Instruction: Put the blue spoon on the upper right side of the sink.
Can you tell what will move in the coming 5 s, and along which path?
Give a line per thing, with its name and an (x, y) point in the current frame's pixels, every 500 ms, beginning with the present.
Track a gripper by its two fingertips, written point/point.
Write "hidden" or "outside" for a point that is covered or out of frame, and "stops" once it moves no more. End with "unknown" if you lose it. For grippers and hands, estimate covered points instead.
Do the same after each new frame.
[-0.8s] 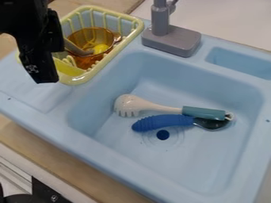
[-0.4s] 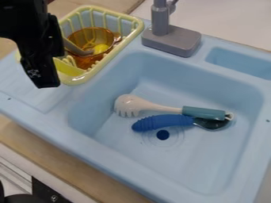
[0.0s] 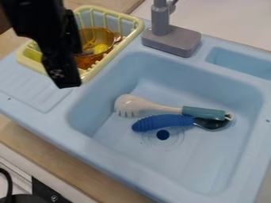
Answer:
blue-handled metal spoon: (181, 122) (181, 122) (181, 122) (181, 122) (181, 122) (181, 122) (182, 121) (182, 128) (189, 128) (196, 123) (202, 118)
white pasta server with teal handle: (173, 109) (173, 109) (173, 109) (173, 109) (174, 108) (175, 105) (176, 103) (176, 105) (179, 108) stops
black robot gripper: (70, 86)/(75, 53) (126, 109)/(125, 78) (161, 128)/(158, 99) (178, 139)/(174, 111) (183, 145)/(180, 116) (185, 145)/(183, 116) (185, 141)/(183, 114) (185, 142)/(183, 125) (188, 141)/(186, 128) (195, 135)/(193, 122) (202, 129)/(199, 116)

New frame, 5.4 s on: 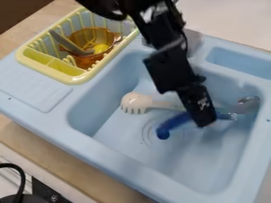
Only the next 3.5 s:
blue-handled metal spoon: (208, 114) (209, 98) (203, 80) (201, 59) (206, 49) (215, 47) (219, 48) (226, 59)
black robot gripper: (207, 124)/(204, 112) (210, 111)/(207, 99) (207, 93)/(205, 81) (206, 73)/(206, 61) (209, 65)/(210, 53) (213, 64)/(215, 53) (216, 66)/(218, 54) (221, 73)/(228, 55)

